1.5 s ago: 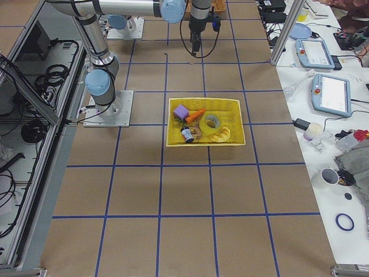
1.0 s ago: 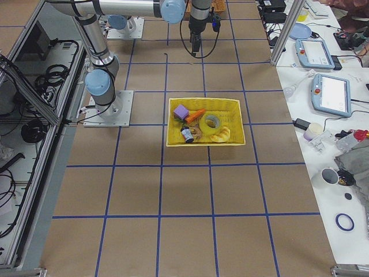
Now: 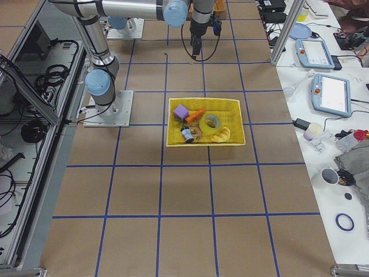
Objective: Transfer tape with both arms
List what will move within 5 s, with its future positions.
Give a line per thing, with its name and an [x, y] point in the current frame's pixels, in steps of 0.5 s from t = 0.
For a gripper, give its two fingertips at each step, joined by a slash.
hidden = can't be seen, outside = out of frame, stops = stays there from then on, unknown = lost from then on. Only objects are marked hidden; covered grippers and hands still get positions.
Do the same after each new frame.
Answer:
yellow tape roll: [210, 123] [210, 123] [210, 123] [210, 123] [210, 123] [212, 105] [215, 84] [209, 65] [193, 50] [187, 54] [187, 54]
robot's right gripper: [192, 46]/[193, 58] [202, 65]/[201, 78] [213, 87]/[215, 101] [209, 106]/[213, 119] [206, 113]/[208, 121] [211, 112]/[212, 115] [216, 79]/[216, 82] [207, 51]/[206, 53] [195, 44]/[194, 46] [191, 46]/[189, 50] [203, 43]/[199, 53]

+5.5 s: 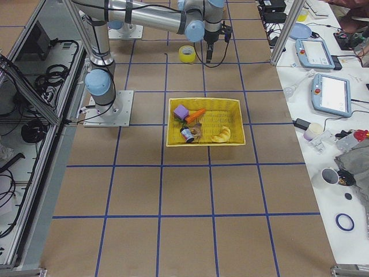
yellow tape roll: [187, 54] [187, 54] [187, 54] [187, 54] [187, 54] [187, 54] [190, 49] [194, 43] hidden hidden hidden
robot's left gripper: [199, 18]/[199, 24] [195, 37]/[194, 43] [193, 47]/[193, 54] [192, 51]/[192, 55] [192, 46]/[193, 52] [187, 48]/[188, 54] [188, 49]/[188, 52] [192, 44]/[192, 46] [197, 20]/[197, 21] outside outside

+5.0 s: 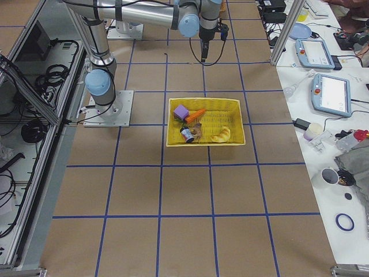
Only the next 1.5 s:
robot's left gripper: outside [200, 0]/[200, 2] outside/[204, 0] outside

